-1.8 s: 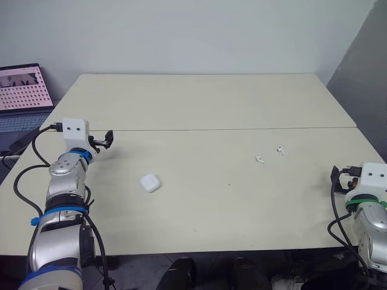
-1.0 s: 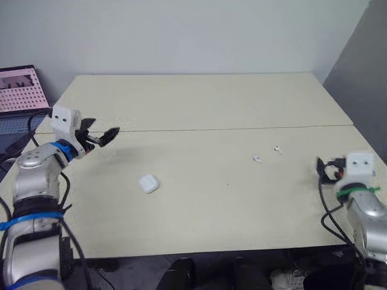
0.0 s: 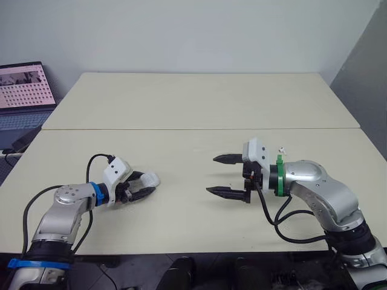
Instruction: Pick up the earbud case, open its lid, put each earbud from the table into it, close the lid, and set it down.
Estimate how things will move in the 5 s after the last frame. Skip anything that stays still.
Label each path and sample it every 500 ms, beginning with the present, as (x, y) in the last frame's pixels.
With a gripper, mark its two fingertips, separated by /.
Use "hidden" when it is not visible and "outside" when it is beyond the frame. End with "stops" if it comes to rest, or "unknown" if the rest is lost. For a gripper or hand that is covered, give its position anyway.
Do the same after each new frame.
white earbud case: (150, 181) (173, 164) (197, 148) (214, 137) (221, 139) (223, 155) (219, 157) (216, 157) (211, 148) (209, 142) (211, 141)
left gripper: (155, 188)/(146, 175) (176, 173)/(171, 156) (196, 158)/(195, 137) (209, 150)/(209, 123) (211, 152)/(206, 125) (210, 159)/(211, 148) (215, 163)/(216, 152) (217, 162)/(218, 153) (215, 154)/(213, 145) (214, 148)/(210, 139) (215, 147)/(211, 139)
right gripper: (206, 189)/(213, 159) (204, 173)/(211, 152) (202, 157)/(210, 144) (204, 146)/(212, 138) (212, 147)/(220, 140) (220, 162)/(224, 153) (217, 163)/(220, 155) (215, 163)/(218, 155) (220, 158)/(226, 146) (220, 145)/(233, 127) (216, 132)/(235, 110)

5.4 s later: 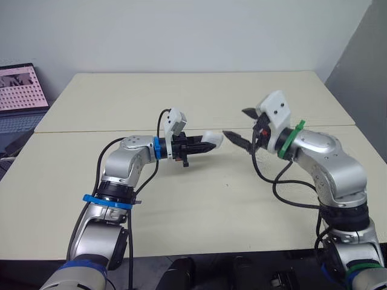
white earbud case: (212, 140) (213, 140) (212, 136) (205, 128) (205, 131) (207, 135) (208, 137) (214, 134) (223, 127) (225, 118) (224, 114)
white earbud: (258, 158) (258, 158) (258, 158) (258, 158) (272, 172) (305, 194) (325, 207) (296, 175) (244, 120) (223, 101) (223, 106)
left gripper: (216, 146)/(212, 138) (217, 147)/(213, 139) (216, 144)/(212, 136) (210, 136)/(205, 129) (211, 138)/(205, 131) (213, 142)/(208, 135) (214, 145)/(209, 138) (220, 141)/(214, 134) (230, 134)/(224, 127) (233, 125)/(227, 119) (232, 121)/(226, 115)
right gripper: (223, 131)/(241, 111) (220, 133)/(239, 114) (228, 135)/(247, 120) (244, 156)/(260, 147) (265, 174)/(273, 168) (300, 197)/(301, 188) (321, 213)/(321, 198) (292, 181)/(294, 168) (239, 121)/(244, 115) (218, 100)/(224, 97) (219, 104)/(225, 102)

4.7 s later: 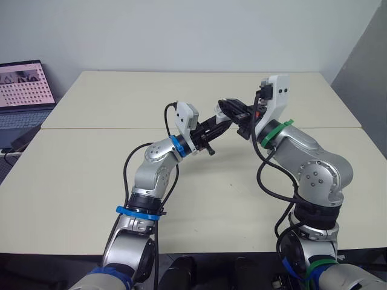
right gripper: (218, 101)/(224, 100) (219, 106)/(225, 104) (216, 108)/(222, 105) (216, 110)/(226, 105) (217, 111)/(228, 107) (217, 112)/(229, 108) (218, 108)/(228, 107) (218, 108)/(229, 106) (215, 114)/(227, 107) (213, 117)/(224, 108) (215, 115)/(223, 108)

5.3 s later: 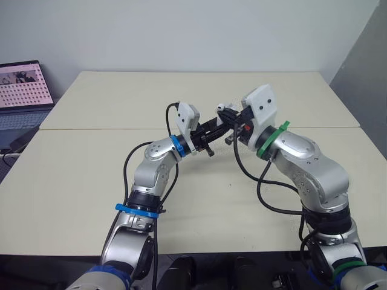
white earbud case: (225, 114) (217, 121) (209, 127) (209, 128) (208, 128) (207, 129) (206, 130) (206, 130) (207, 129) (212, 124) (219, 112)
white earbud: (221, 108) (262, 155) (303, 202) (303, 198) (303, 198) (303, 198) (302, 197) (301, 197) (283, 184) (251, 148) (237, 103)
left gripper: (232, 123)/(226, 116) (223, 128)/(217, 122) (215, 134)/(208, 127) (215, 135)/(208, 128) (214, 135)/(208, 129) (213, 136)/(207, 129) (212, 137)/(206, 130) (212, 138)/(206, 130) (213, 137)/(207, 130) (219, 131)/(211, 125) (227, 118)/(218, 113)
right gripper: (218, 112)/(223, 108) (263, 160)/(266, 152) (308, 207)/(310, 196) (306, 208)/(306, 196) (302, 199)/(300, 187) (300, 199)/(295, 187) (304, 202)/(298, 190) (303, 202)/(296, 191) (283, 189)/(280, 180) (249, 149)/(251, 143) (235, 99)/(239, 96)

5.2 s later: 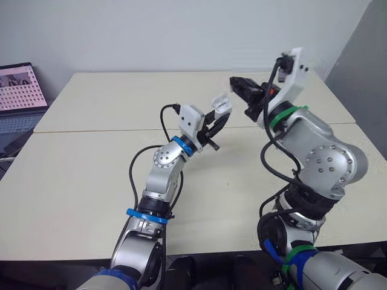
white earbud case: (222, 107) (221, 106) (221, 106) (221, 105) (222, 105) (222, 105) (221, 106) (211, 112) (205, 116) stops
white earbud: (232, 85) (223, 105) (220, 110) (222, 98) (220, 101) (219, 104) (217, 108) (208, 113) (202, 116) (203, 115) (204, 118)
white earbud: hidden hidden hidden hidden hidden hidden hidden hidden hidden (282, 150) (301, 174)
left gripper: (230, 113)/(221, 108) (229, 113)/(220, 108) (229, 112)/(220, 108) (229, 113)/(220, 107) (230, 112)/(221, 106) (230, 112)/(221, 106) (228, 113)/(219, 108) (218, 119)/(209, 114) (212, 122)/(203, 117) stops
right gripper: (230, 79)/(234, 77) (220, 106)/(226, 101) (216, 112)/(222, 107) (218, 97)/(224, 94) (217, 100)/(223, 97) (215, 101)/(222, 97) (222, 105)/(234, 100) (254, 131)/(267, 126) (273, 147)/(285, 143) (278, 152)/(284, 149) (298, 177)/(302, 171)

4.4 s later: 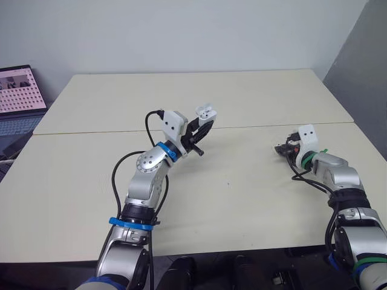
white earbud case: (206, 114) (207, 117) (204, 122) (205, 123) (206, 123) (216, 122) (223, 118) (224, 120) (229, 129) (235, 139) (238, 145)
white earbud: (203, 114) (204, 117) (201, 123) (202, 123) (203, 124) (213, 122) (218, 118) (220, 120) (226, 130) (232, 140) (234, 146)
white earbud: (278, 146) (295, 166) (327, 204) (330, 206) (314, 196) (238, 95) (231, 108) (231, 112) (236, 125) (241, 138) (243, 146)
left gripper: (213, 120)/(204, 115) (215, 122)/(206, 117) (212, 128)/(203, 124) (213, 129)/(203, 124) (213, 129)/(204, 125) (224, 129)/(216, 124) (231, 126)/(223, 120) (232, 127)/(223, 121) (236, 137)/(229, 130) (240, 148)/(234, 139) (242, 154)/(237, 145)
right gripper: (275, 148)/(281, 145) (292, 169)/(296, 164) (322, 208)/(323, 199) (324, 213)/(325, 198) (311, 200)/(312, 192) (234, 92)/(239, 88) (227, 105)/(233, 100) (227, 111)/(232, 105) (232, 113)/(237, 108) (237, 115)/(241, 111) (236, 125)/(240, 122)

